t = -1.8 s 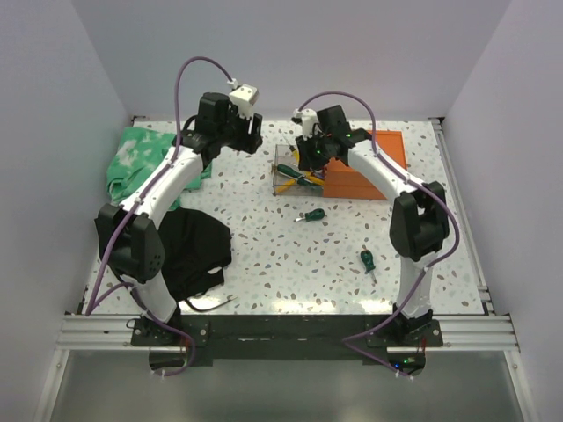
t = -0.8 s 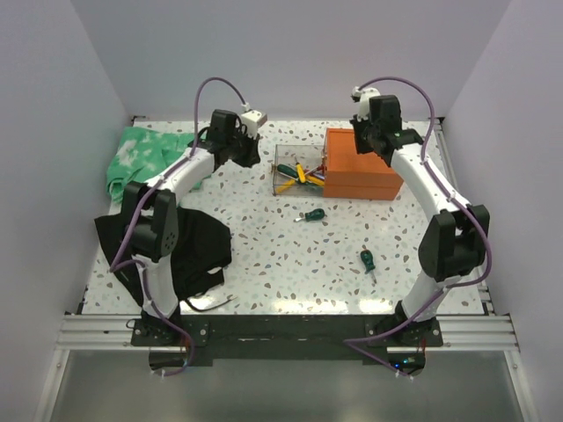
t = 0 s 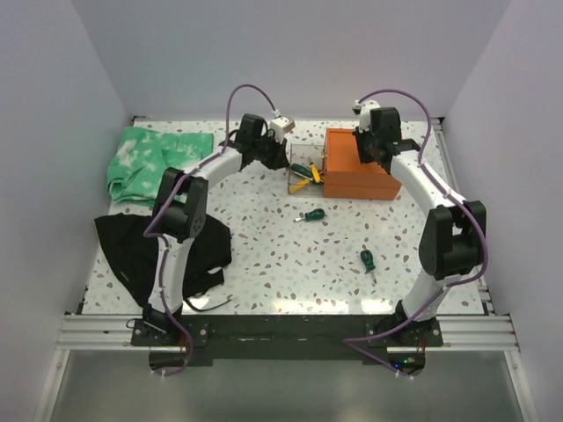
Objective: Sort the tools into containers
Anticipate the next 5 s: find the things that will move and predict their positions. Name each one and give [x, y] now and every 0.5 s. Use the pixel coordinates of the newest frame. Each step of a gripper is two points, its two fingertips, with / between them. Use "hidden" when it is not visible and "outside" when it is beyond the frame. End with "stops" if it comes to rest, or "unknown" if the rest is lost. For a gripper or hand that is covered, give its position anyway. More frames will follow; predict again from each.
clear lower drawer: [315, 171] [341, 171] [347, 171] stops
clear upper drawer: [349, 156] [349, 156] [349, 156] [349, 156] [349, 156] [349, 156] [344, 156] [314, 156] [310, 156] stops
robot's left gripper: [290, 165]/[290, 165] [316, 172]/[316, 172] [324, 172]/[325, 173] [304, 177]/[308, 178] [296, 147]/[311, 149] [306, 151]/[325, 152] [296, 150]/[318, 150] [263, 149]/[286, 148] [263, 132]/[280, 149] [299, 201]/[298, 225] [310, 201]/[312, 222]

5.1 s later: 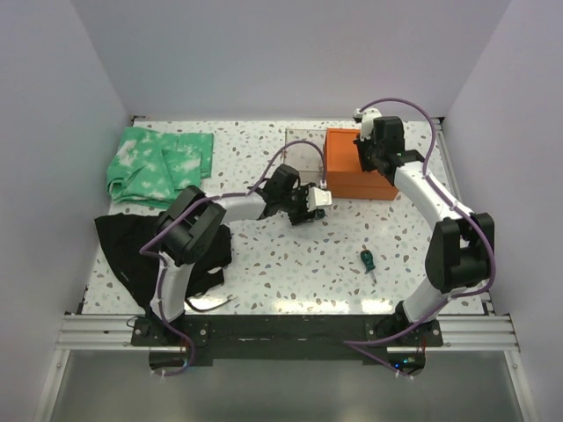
stubby green screwdriver: [311, 215] [313, 189] [315, 156] [312, 158] [313, 171] stops
green screwdriver with orange cap: [369, 264] [369, 264] [369, 264] [369, 264] [369, 264] [369, 264] [369, 264] [369, 265] [370, 265] [339, 225] [313, 179]
robot's left gripper: [312, 205]/[314, 220] [313, 201]/[313, 207] [320, 128]/[322, 134] [311, 134]/[321, 148] [304, 97]/[321, 114] [290, 93]/[309, 109] [275, 87]/[296, 103] [274, 88]/[295, 104] [272, 89]/[292, 105] [271, 87]/[292, 103] [251, 82]/[274, 97]
robot's right gripper: [363, 160]/[363, 160] [362, 159]/[362, 159] [362, 159]/[362, 159] [364, 160]/[364, 160] [360, 213]/[375, 203] [350, 250]/[365, 240] [355, 254]/[370, 242] [355, 260]/[367, 249] [360, 260]/[367, 252] [337, 231]/[344, 224] [293, 143]/[300, 136]

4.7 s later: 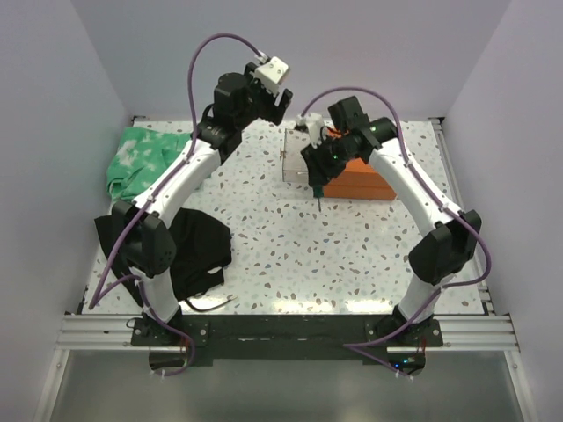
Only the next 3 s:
clear upper drawer: [309, 156] [309, 156] [309, 156] [316, 156] [342, 156] [352, 156] [352, 156]
green screwdriver with orange cap: [318, 191] [308, 168] [301, 152] [305, 149] hidden hidden hidden
robot's left gripper: [268, 85]/[289, 101] [244, 87]/[267, 102] [256, 138]/[269, 147] [276, 150]/[284, 158] [315, 156]/[323, 166] [303, 153]/[317, 165] [238, 123]/[262, 140]
robot's right gripper: [311, 183]/[318, 176] [295, 144]/[303, 138] [341, 121]/[346, 118] [360, 153]/[360, 153] [360, 162]/[360, 162] [366, 160]/[366, 160] [393, 165]/[425, 166]

